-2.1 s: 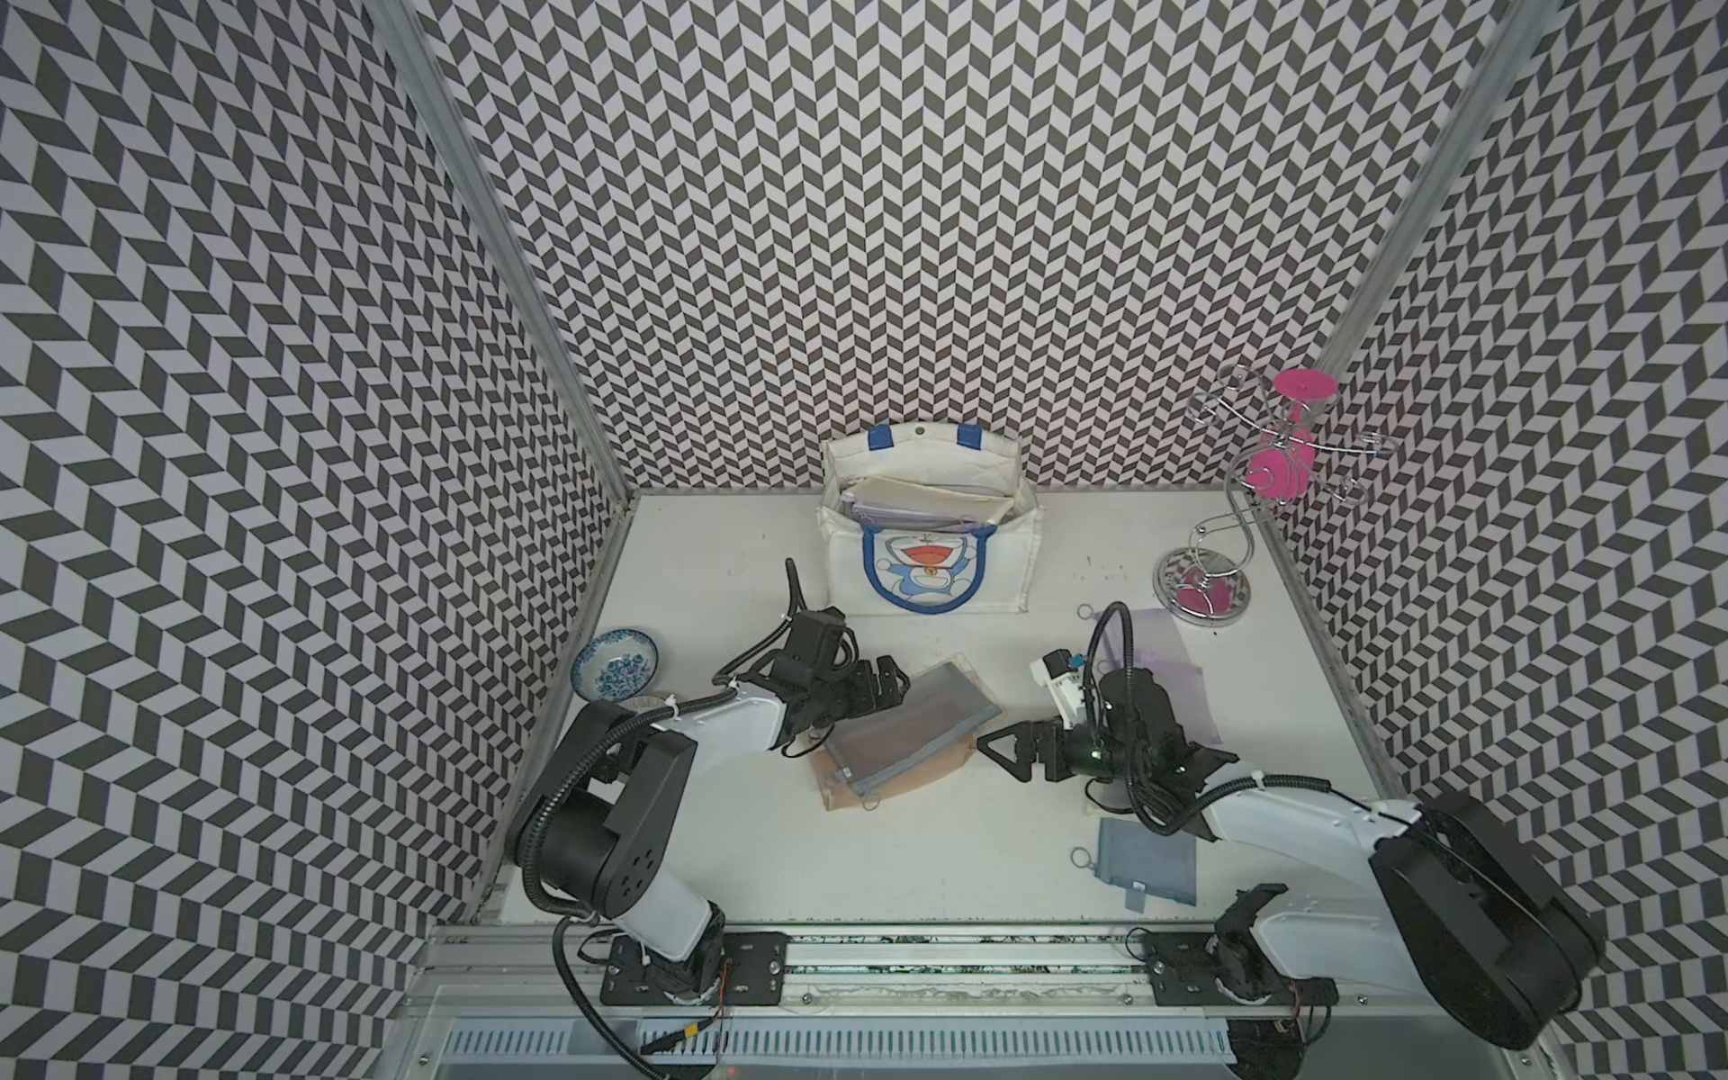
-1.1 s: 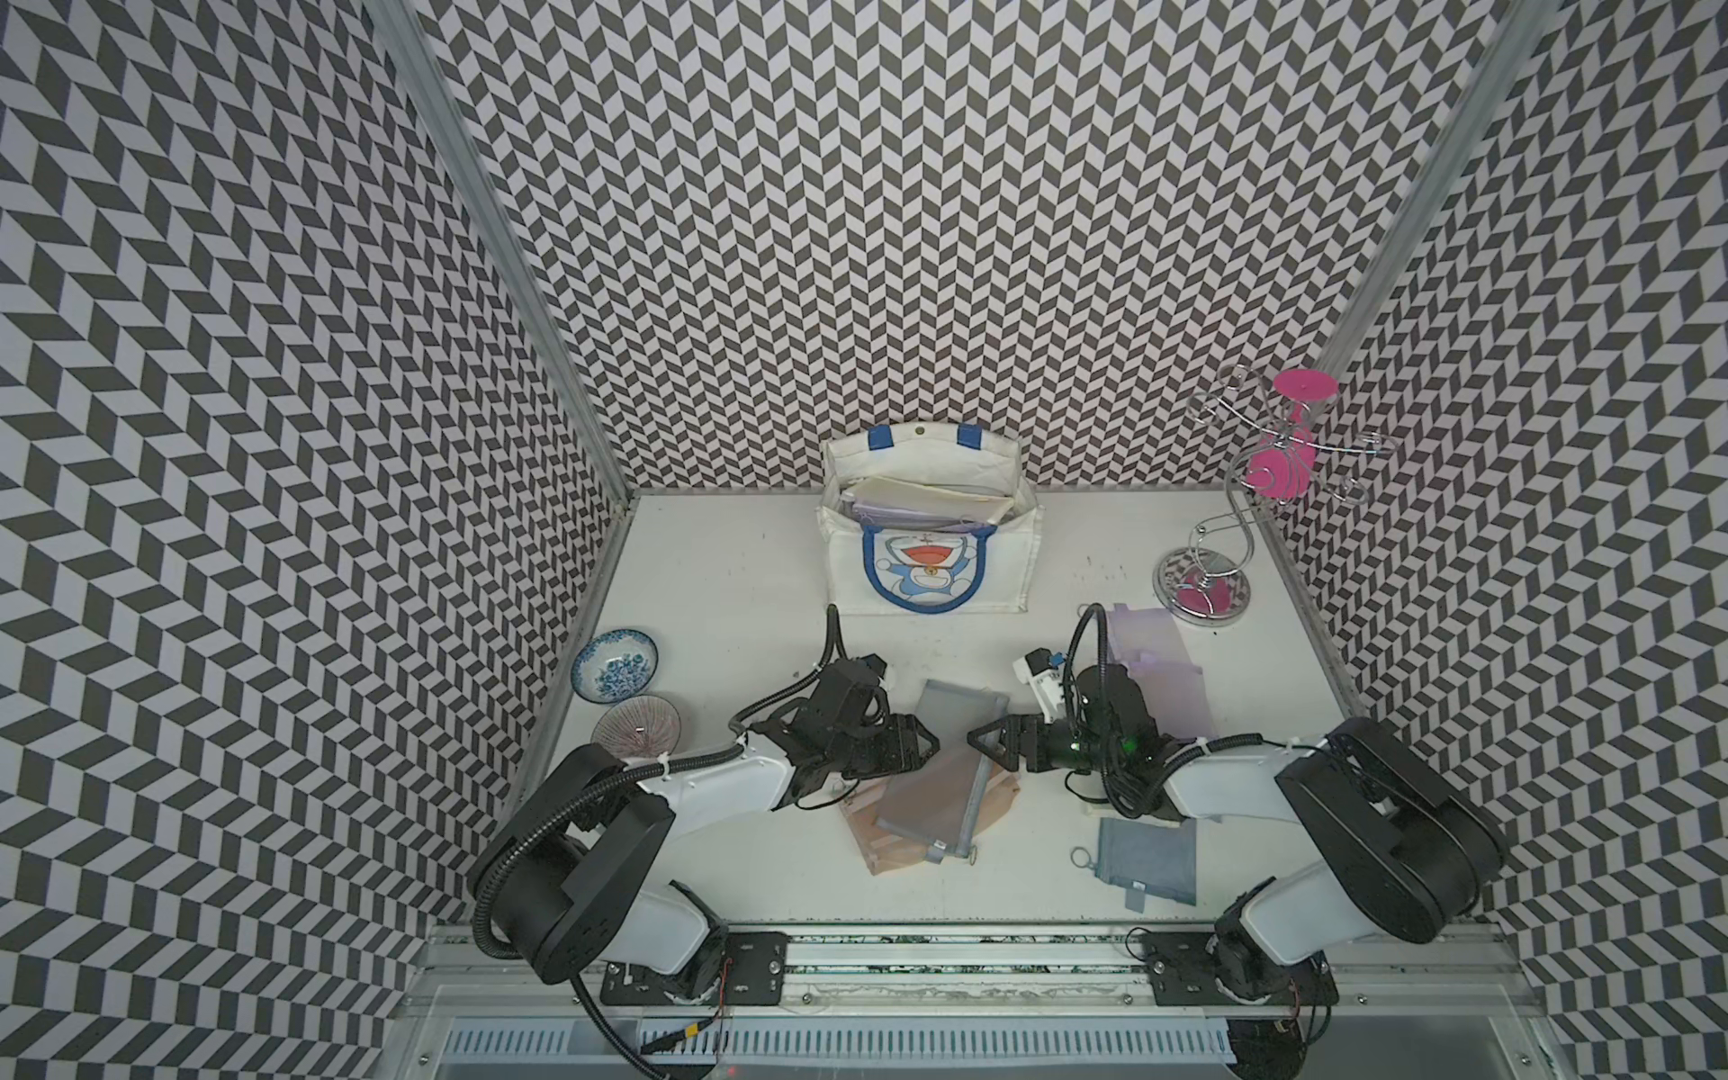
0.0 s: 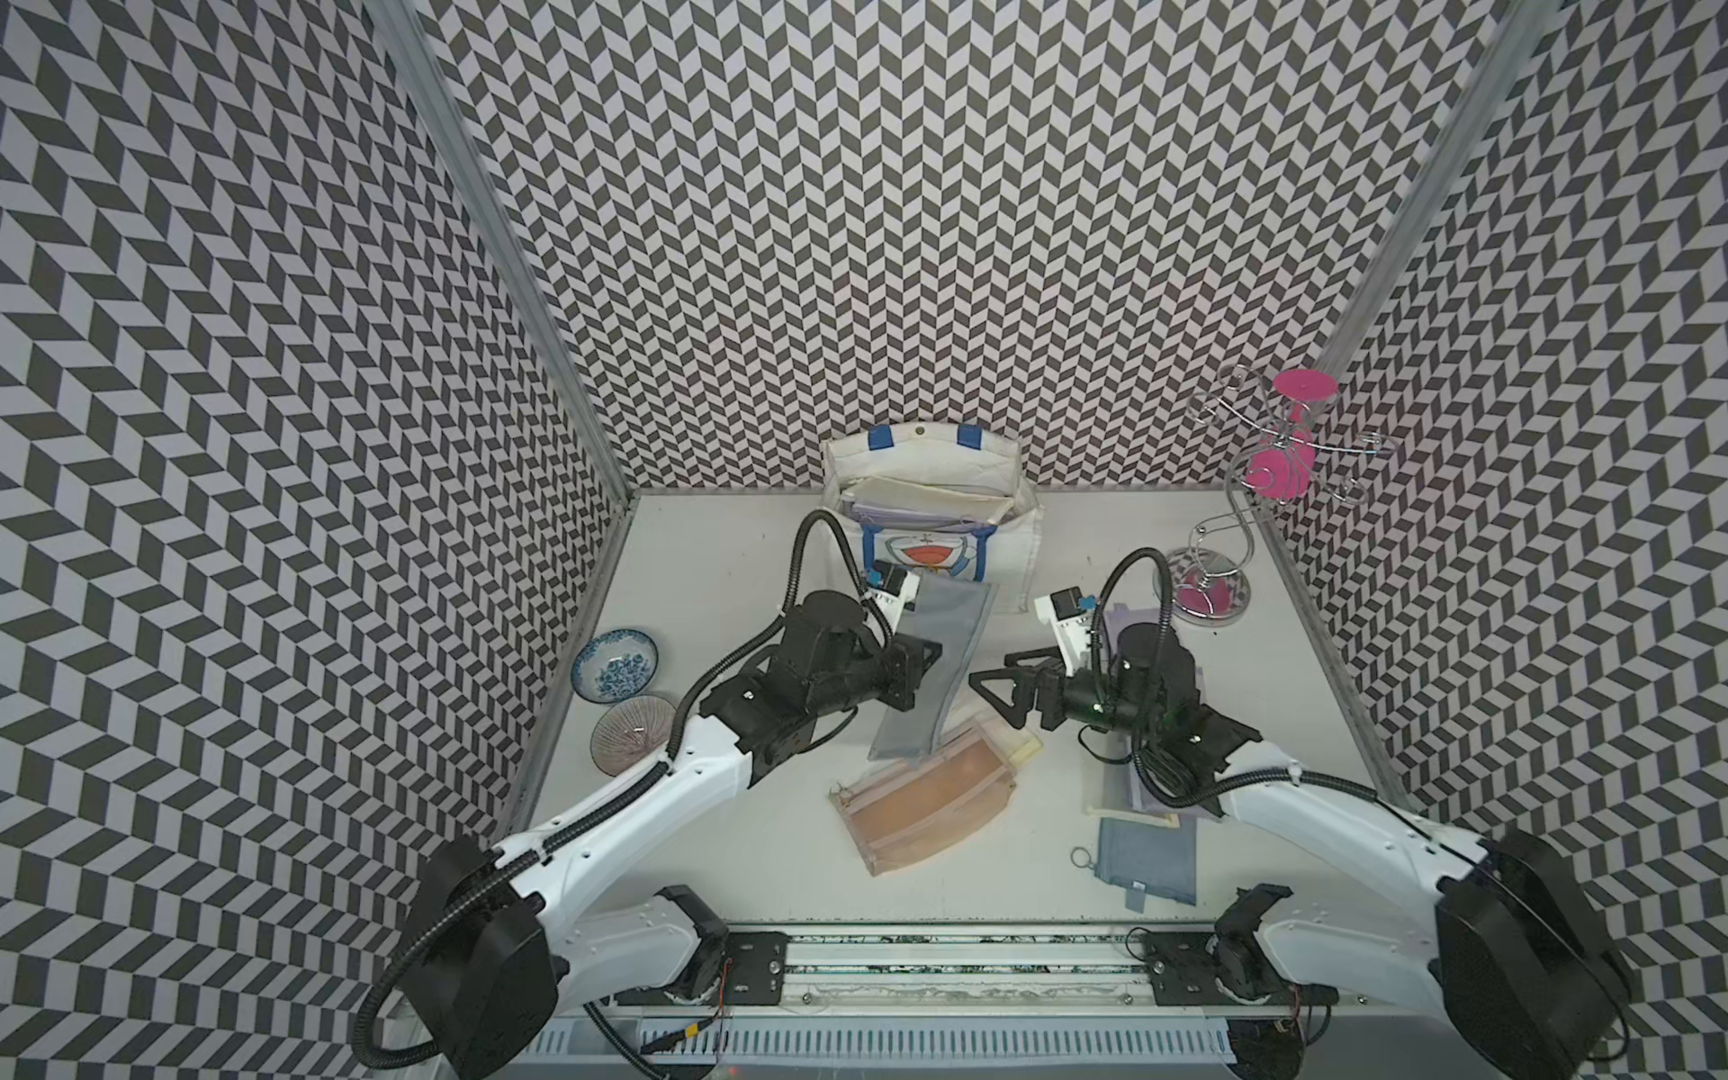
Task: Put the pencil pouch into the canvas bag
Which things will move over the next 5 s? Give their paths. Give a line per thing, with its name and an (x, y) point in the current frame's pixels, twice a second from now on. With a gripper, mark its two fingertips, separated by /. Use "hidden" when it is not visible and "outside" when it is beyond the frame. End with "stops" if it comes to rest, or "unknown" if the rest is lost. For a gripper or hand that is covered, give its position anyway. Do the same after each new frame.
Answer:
grey mesh pouch: (932, 667) (980, 459) (963, 470) (946, 481) (936, 489) (929, 496) stops
left gripper: (942, 648)/(937, 659) (972, 510)/(967, 521) (955, 507)/(951, 518) (938, 504)/(935, 514) (930, 504)/(927, 515) (934, 495)/(926, 512) (940, 498)/(928, 530) (944, 524)/(931, 572) (931, 684)/(916, 723) (937, 776)/(924, 803) (952, 809)/(942, 826)
right gripper: (969, 675)/(1015, 724) (1015, 664)/(1058, 721) (1028, 660)/(1069, 716) (1040, 655)/(1079, 712) (1046, 652)/(1084, 708) (1051, 649)/(1089, 706) (1053, 651)/(1092, 708) (1051, 664)/(1092, 720) (1026, 780)/(1072, 823) (991, 826)/(1038, 860) (962, 811)/(1006, 841)

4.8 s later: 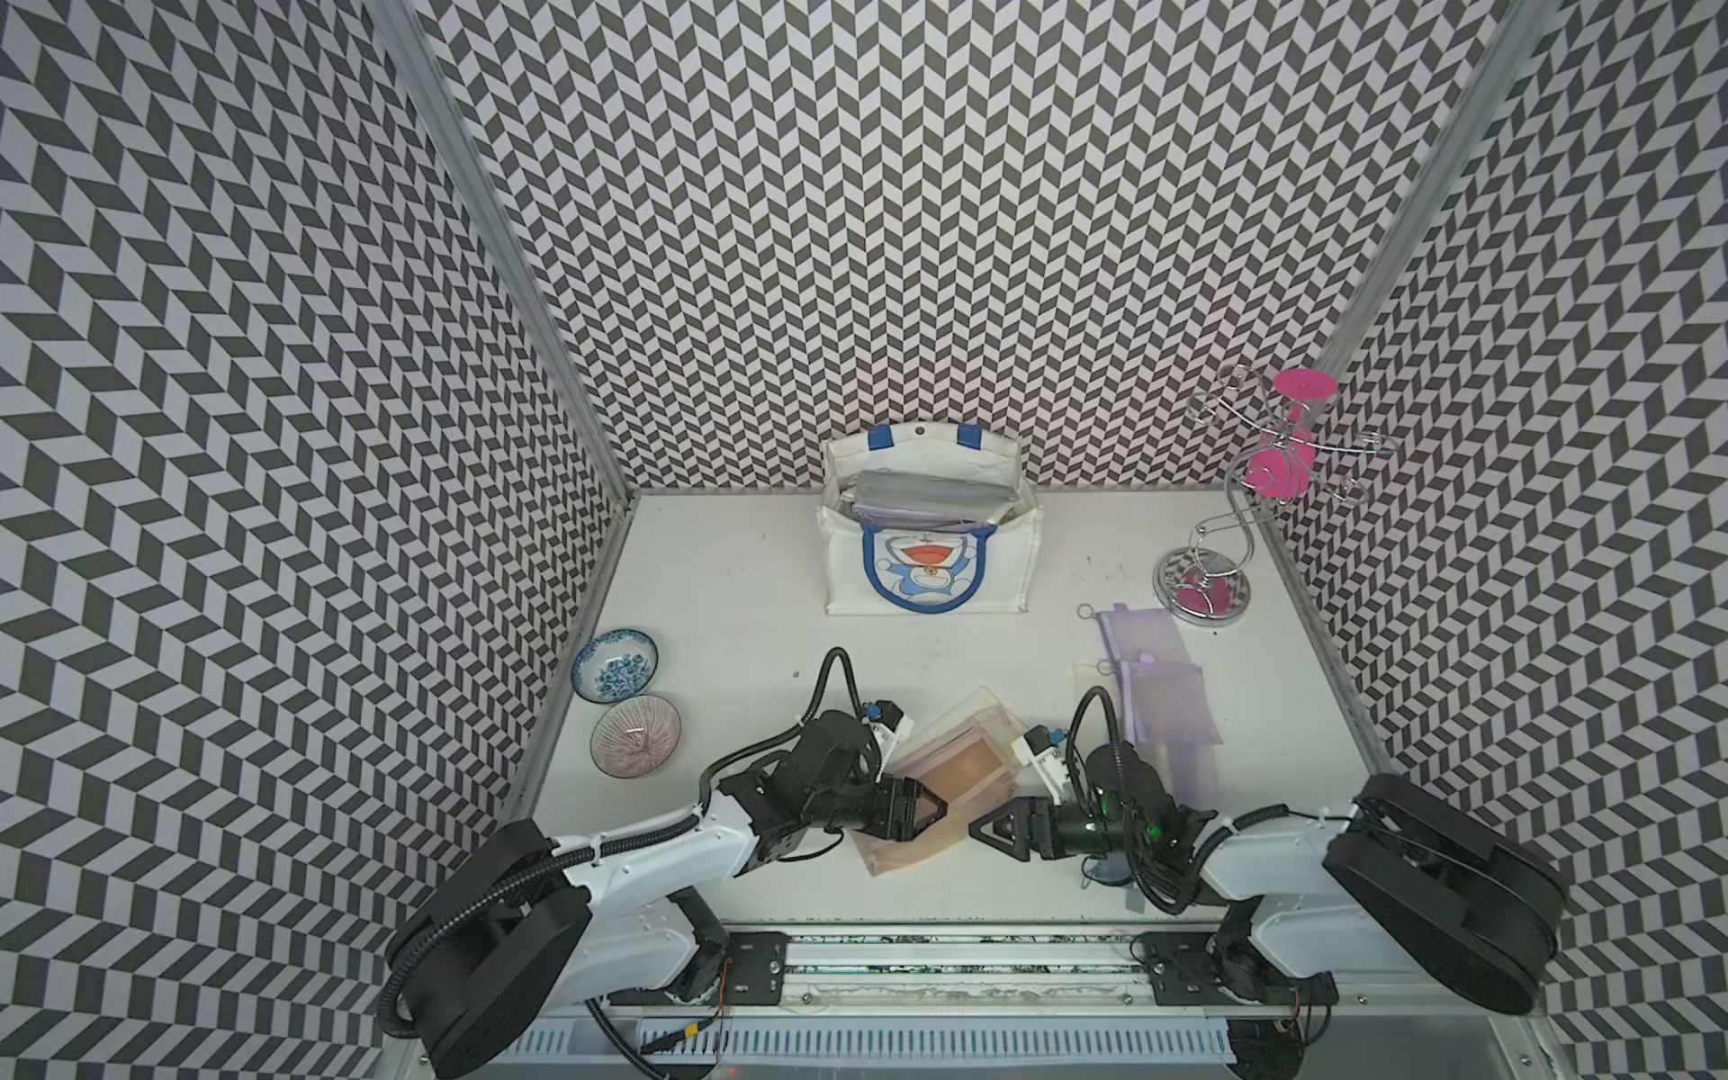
pink mesh pouch: (934, 796) (915, 807) (911, 803) (921, 772) (941, 724) (952, 706) (953, 664) (949, 551) (953, 437) (948, 457) (942, 486)
cream yellow mesh pouch: (948, 761) (922, 761) (912, 762) (918, 756) stops
left gripper: (948, 802)/(937, 821) (956, 817)/(948, 831) (953, 790)/(941, 809) (929, 705)/(904, 740) (906, 666)/(907, 709) (923, 659)/(939, 692) (942, 645)/(939, 653) (938, 547)/(932, 555) (939, 462)/(934, 473) (935, 483)/(931, 494) (932, 509)/(929, 520)
right gripper: (969, 826)/(1015, 856) (954, 794)/(996, 824) (953, 776)/(984, 799) (961, 748)/(972, 759) (988, 718)/(996, 727) (1006, 702)/(1014, 711) (1019, 685)/(1040, 713) (1041, 660)/(1087, 723) (1055, 656)/(1101, 721) stops

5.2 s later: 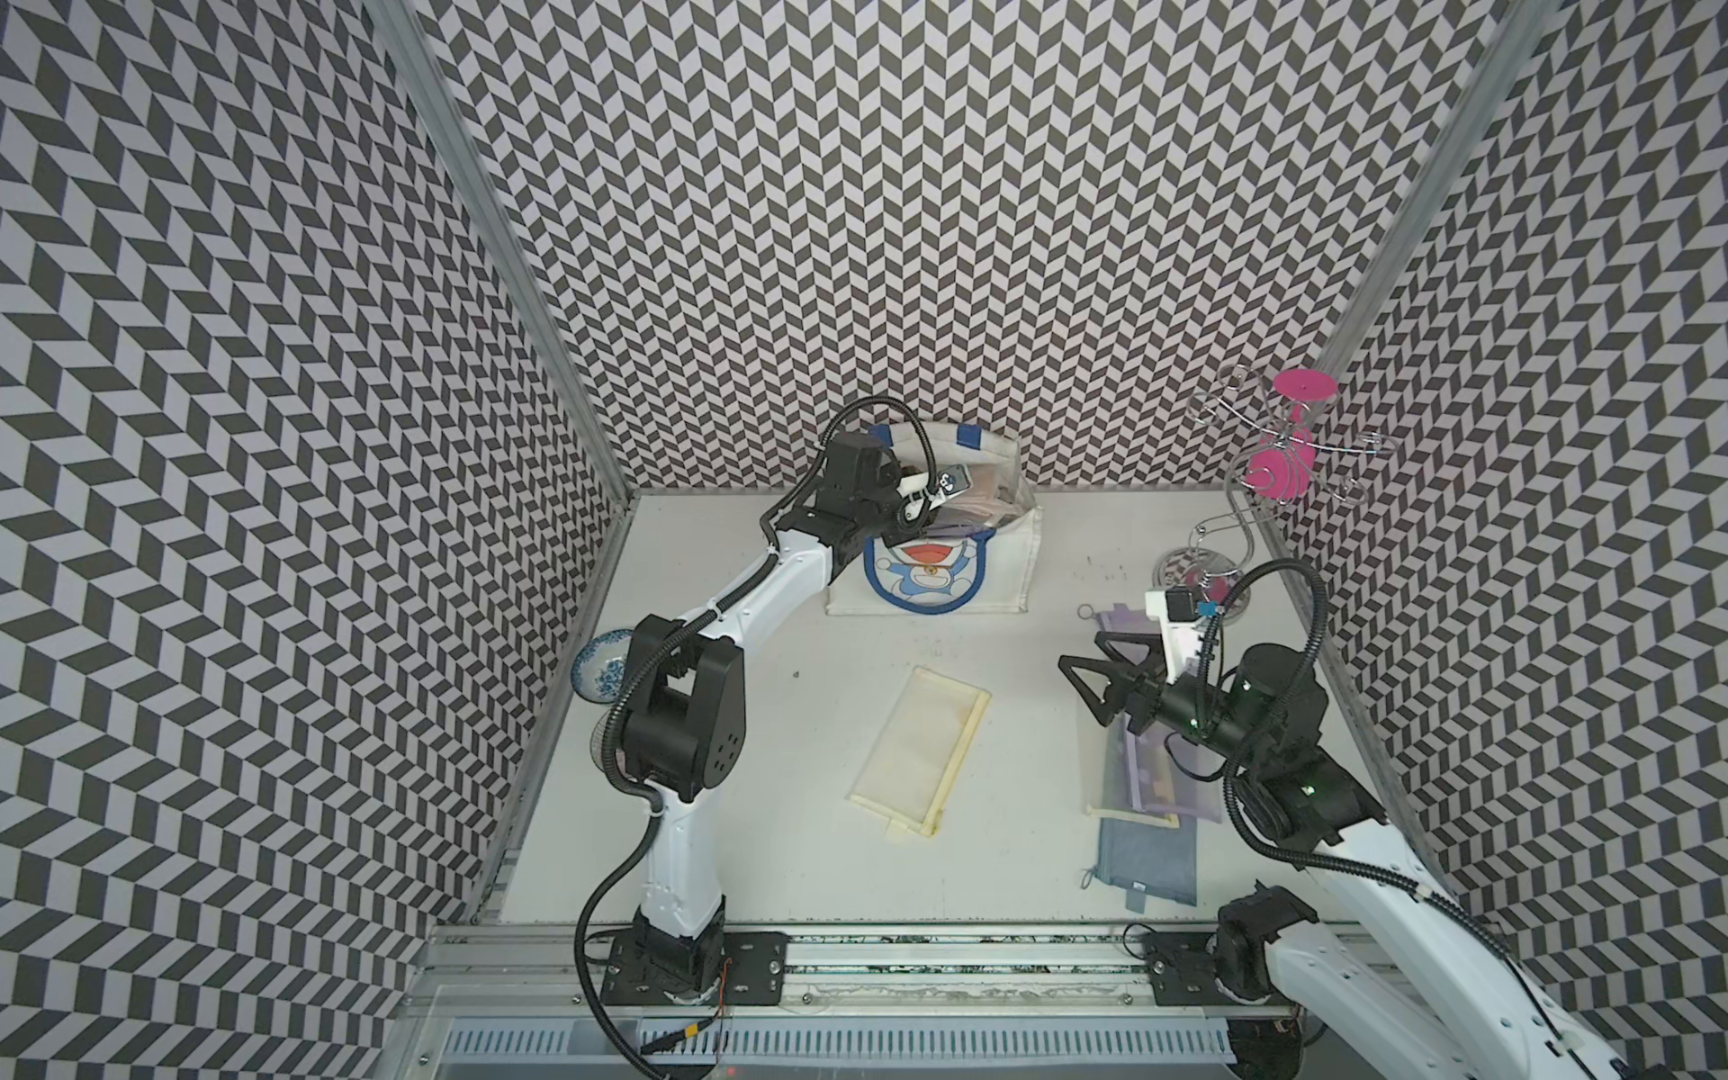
cream yellow mesh pouch: (921, 751) (921, 751) (921, 751) (921, 751) (921, 751) (921, 751) (921, 751) (936, 759) (949, 704) (960, 631) (972, 559)
left gripper: (934, 516)/(929, 526) (926, 505)/(921, 521) (948, 462)/(932, 499) (964, 486)/(951, 521) (946, 503)/(934, 537) (925, 586)/(905, 629) (903, 676)/(891, 706) (929, 733)/(921, 751) (941, 702)/(933, 716) (946, 651)/(939, 663) (950, 599)/(945, 610)
right gripper: (1058, 659)/(1102, 724) (1058, 659)/(1102, 724) (1058, 659)/(1102, 724) (1062, 658)/(1105, 723) (1061, 662)/(1104, 725) (1050, 693)/(1091, 744) (1002, 749)/(1047, 787) (976, 772)/(1022, 803) (982, 750)/(1028, 788) (995, 719)/(1041, 768) (1007, 688)/(1053, 748)

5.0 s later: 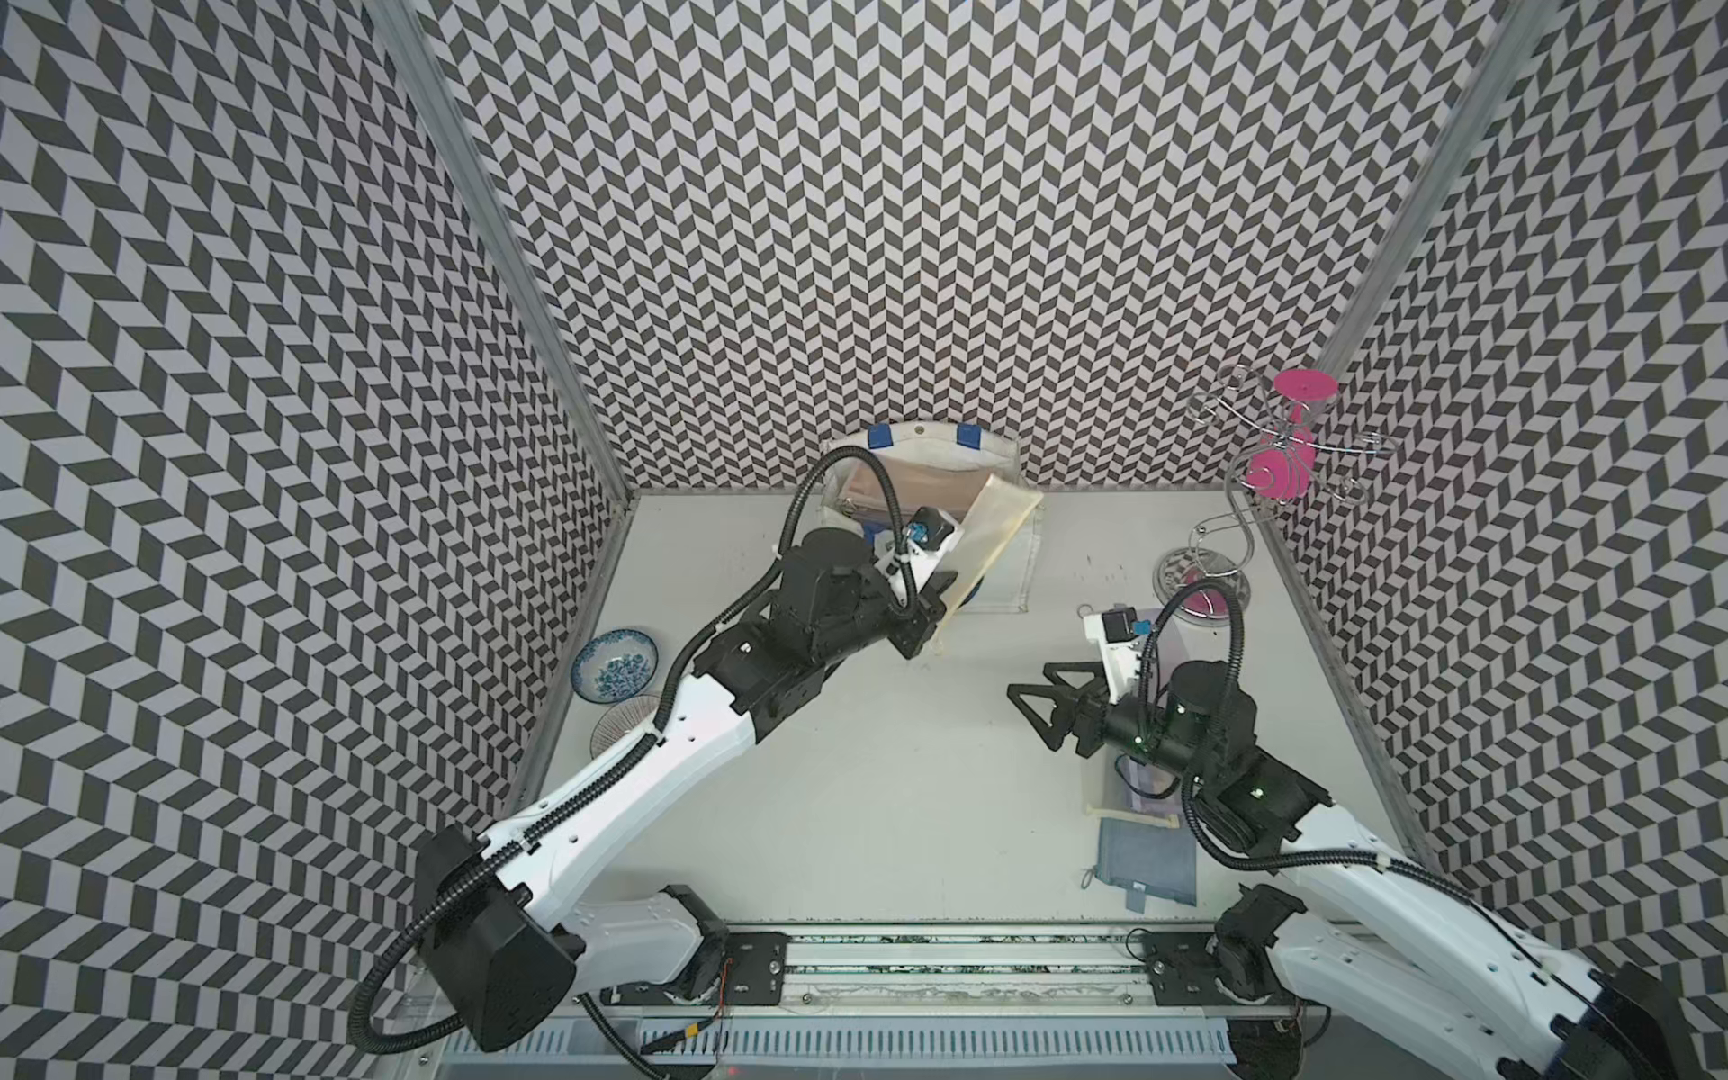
cream yellow mesh pouch: (972, 559) (962, 497) (952, 483) (946, 490) stops
purple mesh pouch: (1169, 740) (1169, 740) (1169, 740) (1169, 740) (1169, 740) (1169, 740) (1169, 740) (1169, 740) (1169, 740) (1169, 740) (1135, 748)
purple mesh pouch: (1158, 678) (1158, 678) (1158, 678) (1158, 678) (1158, 678) (1158, 678) (1158, 678) (1158, 678) (1158, 678) (1158, 678) (1123, 685)
translucent yellow-edged pouch: (1126, 740) (1126, 740) (1126, 740) (1126, 740) (1126, 740) (1126, 740) (1126, 740) (1126, 740) (1126, 740) (1126, 740) (1092, 751)
left gripper: (950, 599)/(945, 610) (960, 532)/(955, 543) (952, 511)/(946, 522) (946, 515)/(940, 526) (930, 501)/(920, 524) (951, 491)/(941, 523) (980, 482)/(972, 520) (982, 461)/(974, 503) (1021, 576)/(995, 626) (1034, 666)/(995, 713) (1020, 680)/(982, 721)
right gripper: (1007, 688)/(1053, 748) (1032, 671)/(1074, 732) (1046, 662)/(1087, 724) (1050, 661)/(1092, 721) (1050, 661)/(1093, 723) (1053, 663)/(1096, 724) (1056, 664)/(1099, 723) (1058, 660)/(1097, 717) (1107, 668)/(1136, 715) (1142, 674)/(1161, 708) (1115, 691)/(1135, 723)

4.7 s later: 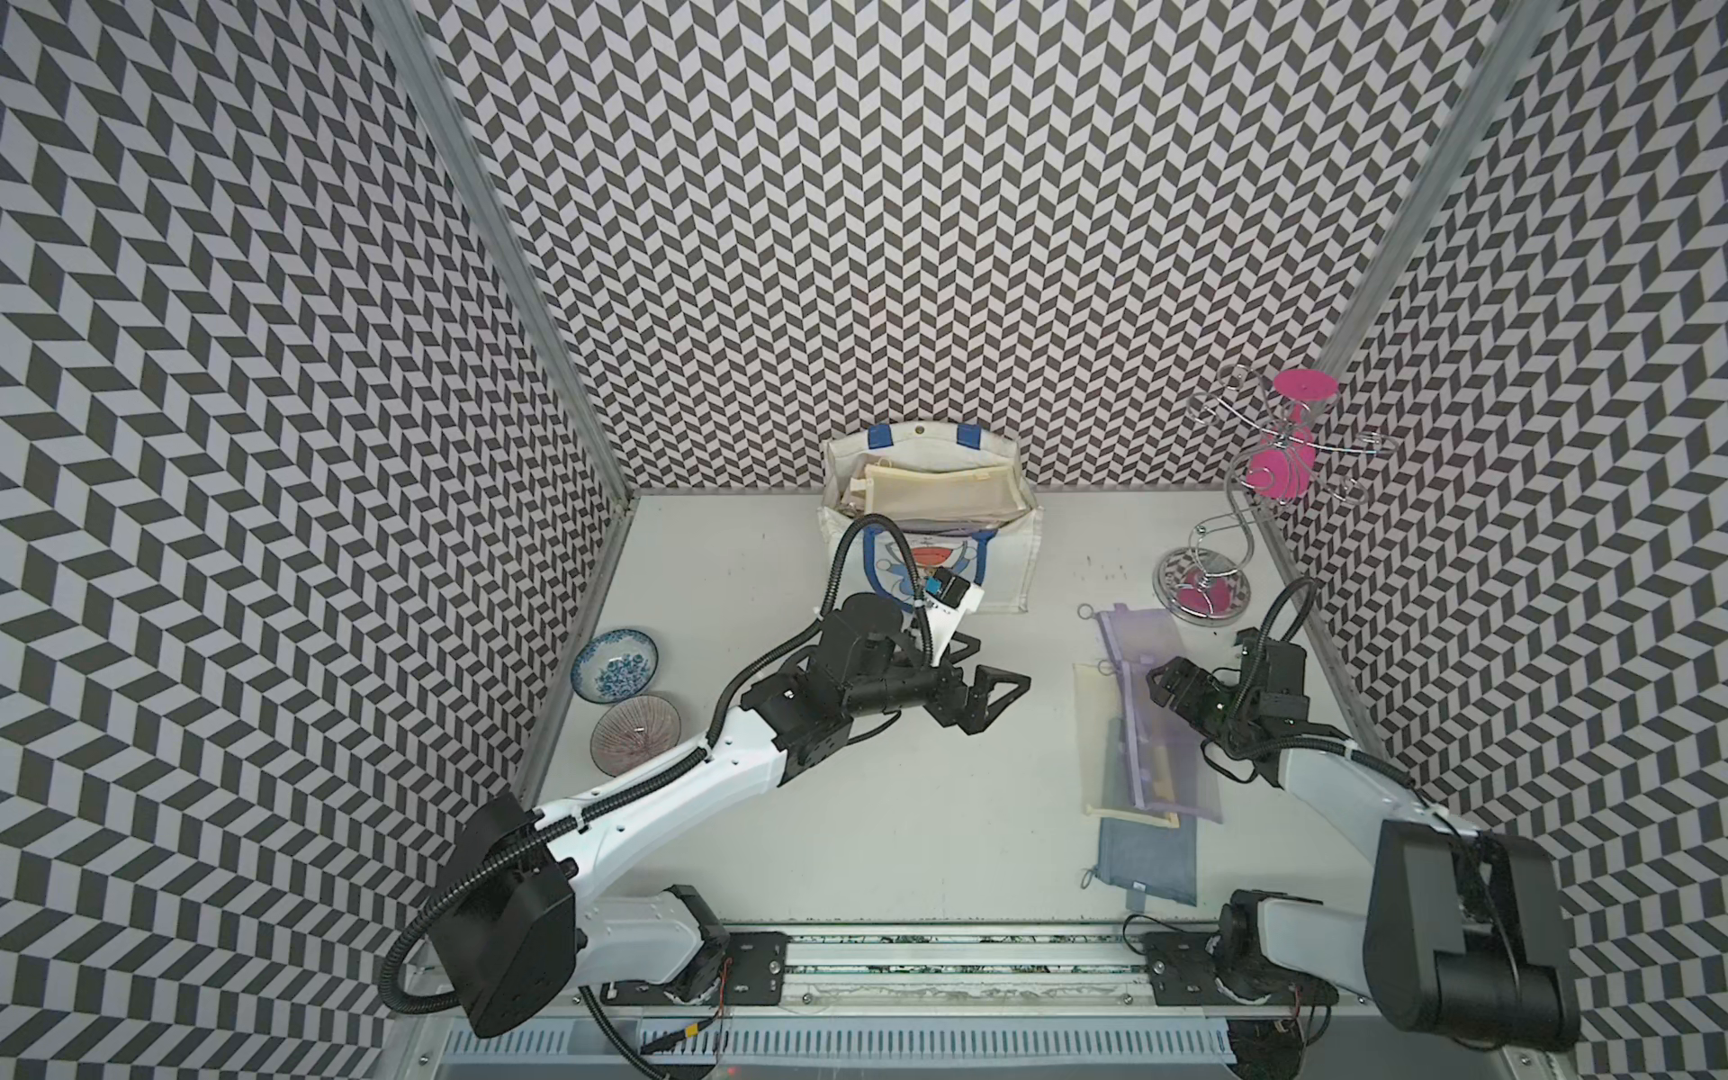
purple mesh pouch: (1169, 740) (1118, 753) (1084, 774) (1077, 782) (1073, 783) (1061, 773) (1046, 735) (1040, 738) stops
purple mesh pouch: (1158, 678) (1105, 688) (1061, 703) (1048, 707) (1043, 708) (1036, 701) (1036, 666) (1039, 666) (1024, 690) stops
translucent yellow-edged pouch: (1126, 740) (1075, 757) (1045, 781) (1038, 790) (1032, 793) (1019, 796) stops
blue mesh pouch: (1148, 810) (1101, 827) (1074, 849) (1068, 857) (1063, 860) stops
left gripper: (1031, 680)/(991, 724) (1014, 680)/(978, 719) (1022, 726)/(998, 754) (1039, 763)/(1024, 783) (1041, 775)/(1032, 788) (1030, 760)/(1024, 771) (1021, 724)/(1015, 734) (1007, 727)/(1002, 735) (994, 731)/(989, 739) (981, 724)/(984, 736) (954, 699)/(981, 725)
right gripper: (1148, 675)/(1164, 705) (1098, 698)/(1121, 732) (1066, 715)/(1094, 754) (1057, 721)/(1087, 761) (1056, 725)/(1086, 766) (1058, 725)/(1089, 767) (1056, 709)/(1094, 760) (1058, 715)/(1107, 776) (1054, 711)/(1105, 771) (1046, 714)/(1086, 753) (1048, 711)/(1056, 724)

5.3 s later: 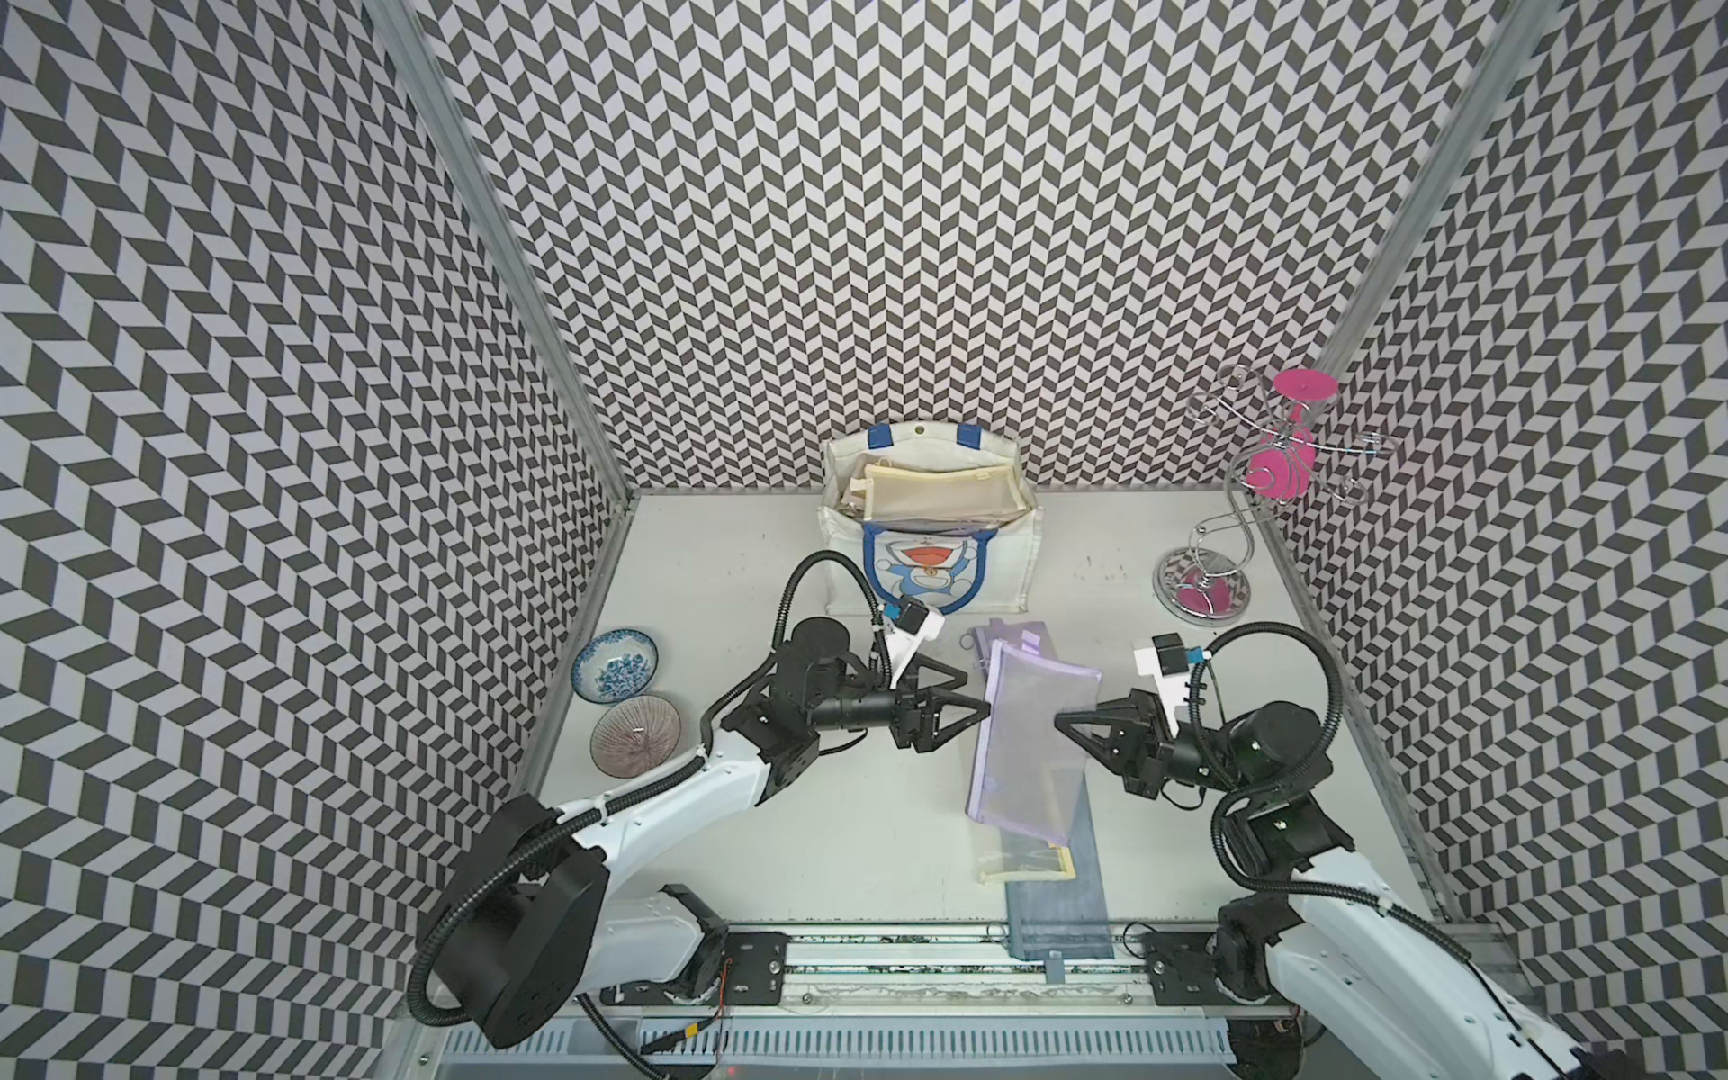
purple mesh pouch: (1034, 742) (1009, 618) (982, 475) (951, 464) (936, 485) stops
left gripper: (967, 675)/(988, 710) (962, 604)/(969, 626) (965, 513)/(960, 524) (966, 493)/(960, 504) (964, 501)/(956, 514) (962, 475)/(947, 507) (957, 471)/(942, 512) (963, 499)/(950, 543) (997, 598)/(976, 647) (1004, 685)/(988, 714) (1023, 661)/(1010, 686)
right gripper: (1053, 715)/(1064, 729) (1050, 692)/(1082, 734) (1050, 668)/(1096, 730) (1057, 660)/(1098, 721) (1063, 657)/(1103, 719) (1066, 656)/(1104, 718) (1065, 657)/(1104, 718) (1061, 663)/(1098, 719) (1050, 677)/(1083, 722) (1038, 694)/(1074, 727) (1031, 697)/(1069, 729)

